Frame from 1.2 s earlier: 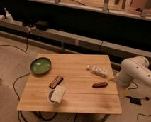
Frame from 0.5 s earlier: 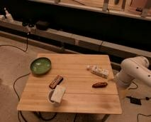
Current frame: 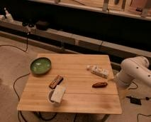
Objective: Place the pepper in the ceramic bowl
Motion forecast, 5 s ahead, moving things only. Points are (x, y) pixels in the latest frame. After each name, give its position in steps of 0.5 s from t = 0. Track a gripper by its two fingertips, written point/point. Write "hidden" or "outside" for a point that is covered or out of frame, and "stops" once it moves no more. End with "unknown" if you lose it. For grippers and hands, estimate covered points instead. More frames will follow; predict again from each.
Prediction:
dark red pepper: (100, 85) (100, 85) (100, 85) (100, 85) (100, 85) (100, 85) (99, 85) (96, 87) (94, 82) (93, 72) (77, 63)
robot's right gripper: (121, 99)/(110, 83) (121, 99)/(110, 83) (122, 97)/(110, 81) (116, 90)/(106, 75) (111, 88)/(102, 74) (107, 90)/(99, 76) (103, 88)/(98, 80) (97, 88)/(96, 87) (96, 84)/(95, 84) (94, 72)/(93, 72) (74, 62)/(73, 61)

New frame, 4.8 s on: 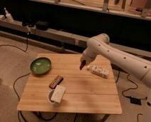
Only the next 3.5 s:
dark red pepper: (83, 64) (68, 62) (53, 59) (53, 59) (50, 59) (47, 60) (42, 61) (38, 63)
robot's right gripper: (84, 64)/(83, 63) (62, 61)/(61, 61) (54, 59)/(53, 58) (54, 59)/(53, 58) (52, 58)/(51, 57) (49, 60)/(46, 59) (49, 59)/(38, 55) (44, 62)/(30, 55)

